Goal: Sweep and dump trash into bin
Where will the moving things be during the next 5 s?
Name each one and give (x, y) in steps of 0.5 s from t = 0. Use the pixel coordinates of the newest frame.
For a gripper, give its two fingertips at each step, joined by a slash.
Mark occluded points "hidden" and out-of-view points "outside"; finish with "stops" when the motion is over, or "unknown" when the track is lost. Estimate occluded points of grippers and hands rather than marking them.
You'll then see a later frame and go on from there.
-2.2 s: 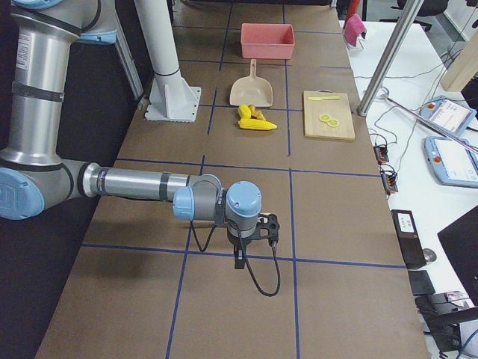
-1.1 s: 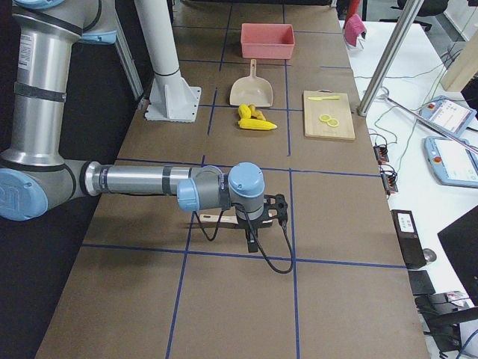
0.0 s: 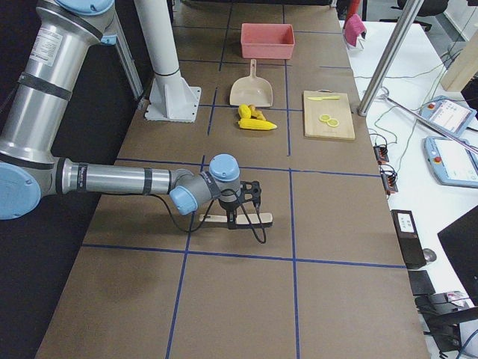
beige hand brush with black bristles: (240, 221) (240, 221) (240, 219) (240, 216) (245, 206) (250, 194) (255, 183) (255, 181) stops
robot's left gripper: outside outside outside outside outside outside/(276, 2) (282, 22)/(270, 24) (276, 42)/(262, 42) (272, 55)/(257, 56) (267, 64)/(251, 65) (261, 73)/(246, 73)
robot's right gripper: (233, 205)/(234, 226) (227, 208)/(228, 227) (225, 215)/(225, 229) (225, 215)/(226, 220) (232, 192)/(232, 197) (240, 182)/(240, 187) (240, 181)/(240, 186) stops

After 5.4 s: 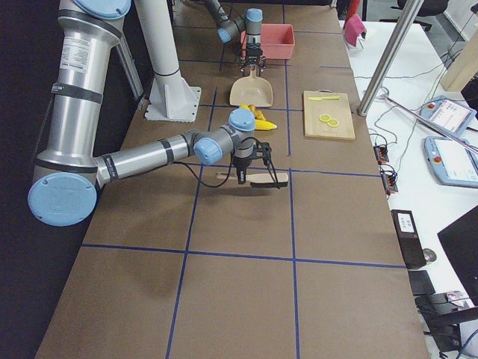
beige hand brush with black bristles: (255, 179) (255, 179) (255, 178) (254, 178) (254, 177) (252, 169) (248, 156) (243, 144) (239, 138) (234, 131) (234, 129)
robot's right gripper: (241, 178)/(241, 183) (240, 178)/(241, 183) (240, 178)/(240, 183) (240, 177)/(240, 182) (240, 176)/(240, 181) (240, 170)/(240, 175) (235, 152)/(235, 157) (230, 140)/(229, 144) (225, 130)/(224, 134) (221, 125)/(221, 129) (221, 129)/(220, 133)

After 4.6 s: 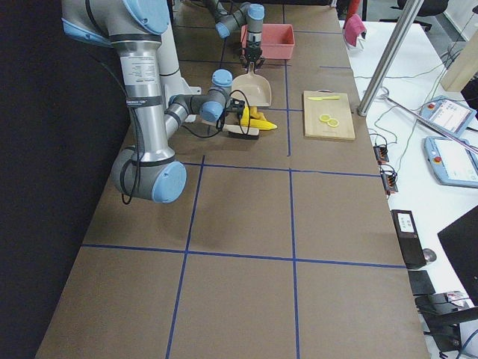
beige hand brush with black bristles: (233, 129) (235, 128) (237, 125) (240, 121) (239, 116) (238, 111) (238, 107) (237, 104) (236, 101) (235, 98) (235, 95)
yellow toy corn cob: (258, 124) (258, 124) (260, 122) (261, 118) (261, 114) (261, 109) (261, 107) (261, 104) (261, 101) (260, 99) (259, 97)
yellow toy potato: (244, 112) (245, 112) (244, 111) (243, 109) (241, 105) (240, 101) (238, 98) (237, 95) (237, 92) (238, 90) (239, 87)
tan toy ginger root: (258, 114) (258, 114) (260, 114) (263, 112) (265, 108) (267, 103) (267, 100) (267, 97) (266, 94) stops
robot's right gripper: (221, 126)/(220, 130) (222, 128)/(221, 132) (225, 123)/(224, 127) (228, 121)/(227, 124) (228, 117)/(227, 121) (227, 112)/(227, 116) (227, 109)/(227, 112) (226, 106)/(226, 109) (225, 103)/(226, 107) (224, 100)/(225, 103) (223, 97)/(224, 101)

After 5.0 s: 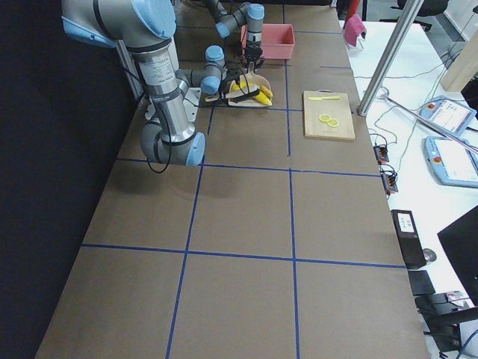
beige hand brush with black bristles: (235, 95) (234, 94) (233, 92) (234, 90) (240, 97) (246, 104) (252, 112) stops
beige dustpan: (250, 88) (250, 88) (250, 88) (250, 88) (255, 81) (261, 75) (266, 68) (272, 52) (279, 35) (283, 20) (285, 6)
yellow toy corn cob: (259, 96) (259, 96) (258, 96) (258, 95) (263, 88) (267, 80) (272, 73) (278, 56) (285, 37) (288, 21) (290, 6)
yellow toy potato: (239, 87) (239, 85) (240, 85) (240, 84) (244, 79) (248, 74) (253, 69) (259, 54) (266, 37) (270, 21) (274, 7)
tan toy ginger root: (265, 91) (265, 91) (265, 91) (266, 91) (270, 83) (274, 75) (278, 67) (284, 50) (291, 32) (295, 17) (298, 3)
robot's left gripper: (253, 76)/(248, 75) (253, 76)/(248, 75) (253, 76)/(248, 76) (254, 76)/(248, 75) (254, 75)/(249, 75) (256, 71)/(250, 72) (260, 62)/(254, 62) (270, 45)/(265, 45) (274, 27)/(269, 27) (274, 13)/(269, 13) (277, 1)/(273, 2)
robot's right gripper: (223, 97)/(224, 101) (223, 95)/(224, 99) (222, 94)/(222, 98) (221, 93)/(222, 97) (228, 100)/(228, 103) (236, 110)/(236, 114) (239, 114)/(239, 118) stops

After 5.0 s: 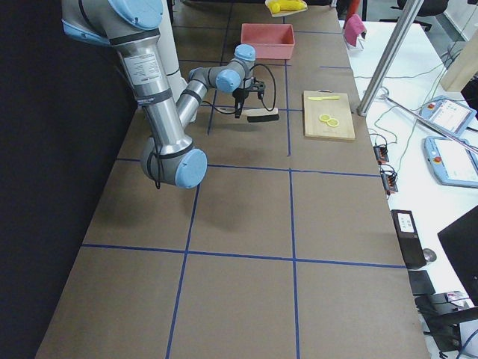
beige dustpan: (285, 5) (287, 5) (288, 5) (287, 7) (286, 8) (285, 9) (281, 11) (278, 13) (276, 12) (278, 9) (279, 6)
yellow toy corn cob: (291, 5) (292, 4) (294, 3) (292, 6) (290, 8) (288, 10) (285, 12) (280, 15) (273, 19) (273, 23) (273, 26)
yellow toy potato: (274, 7) (277, 7) (279, 8) (277, 9) (275, 10) (273, 10) (270, 13) (267, 15) (264, 16) (265, 15) (267, 13)
tan toy ginger root: (298, 2) hidden hidden hidden hidden (294, 7) (291, 10) (287, 13) (282, 17) (282, 25) (282, 32)
robot's left gripper: (277, 1)/(273, 1) outside/(275, 1) outside (277, 3)/(273, 5) (274, 5)/(270, 6) (276, 0)/(272, 1) outside (277, 3)/(272, 3) (278, 1)/(273, 2) outside outside

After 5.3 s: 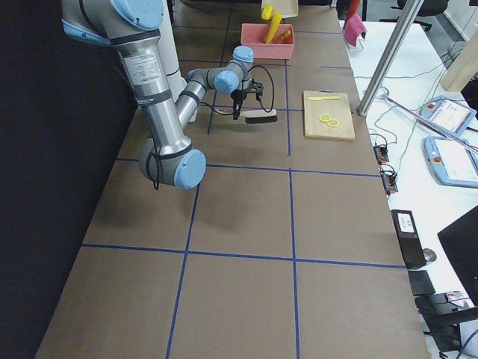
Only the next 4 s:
beige dustpan: (280, 4) (280, 5) (282, 6) (288, 7) (293, 8) (292, 17) (274, 49) (259, 72) (247, 89)
yellow toy corn cob: (273, 28) (275, 35) (276, 40) stops
yellow toy potato: (267, 12) (257, 30) (249, 43) (249, 43) (249, 43) (249, 43) (249, 43) hidden hidden
robot's left gripper: outside outside outside outside outside (284, 8)/(279, 9) (271, 39)/(265, 39) (255, 67)/(249, 67) (251, 79)/(245, 79)

